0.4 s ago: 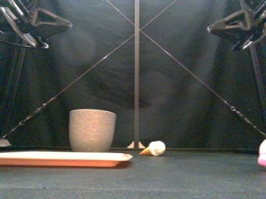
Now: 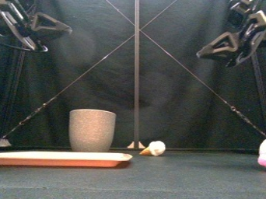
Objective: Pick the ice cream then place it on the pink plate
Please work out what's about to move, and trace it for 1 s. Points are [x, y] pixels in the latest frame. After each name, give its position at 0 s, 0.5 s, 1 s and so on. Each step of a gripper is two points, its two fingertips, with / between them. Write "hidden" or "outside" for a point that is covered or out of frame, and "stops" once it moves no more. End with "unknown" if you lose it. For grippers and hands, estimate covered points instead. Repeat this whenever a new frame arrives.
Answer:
right gripper: [197, 54]/[199, 56] [154, 100]/[155, 103] [139, 118]/[147, 123]

